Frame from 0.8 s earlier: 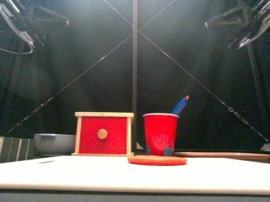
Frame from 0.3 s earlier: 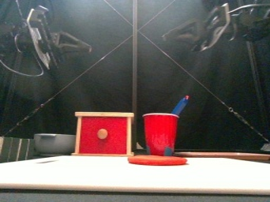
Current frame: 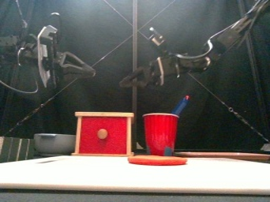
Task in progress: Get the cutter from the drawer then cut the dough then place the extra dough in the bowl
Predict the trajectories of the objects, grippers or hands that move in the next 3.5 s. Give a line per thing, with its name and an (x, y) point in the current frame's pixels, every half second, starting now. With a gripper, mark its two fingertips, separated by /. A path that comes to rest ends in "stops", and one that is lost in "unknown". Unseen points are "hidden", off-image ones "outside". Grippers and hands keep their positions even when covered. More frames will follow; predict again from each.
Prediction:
red drawer with wooden knob: (104, 135) (104, 135) (104, 135) (104, 135) (104, 135) (103, 135) (100, 133) (97, 131)
left gripper: (95, 73)/(94, 75) (97, 102)/(94, 106) (104, 112)/(97, 123) (108, 122)/(99, 137) (110, 129)/(101, 142) (110, 130)/(102, 140) (107, 128)/(99, 138) (104, 125)/(95, 137)
right gripper: (119, 84)/(121, 85) (98, 112)/(100, 113) (99, 112)/(101, 113) (98, 112)/(100, 113) stops

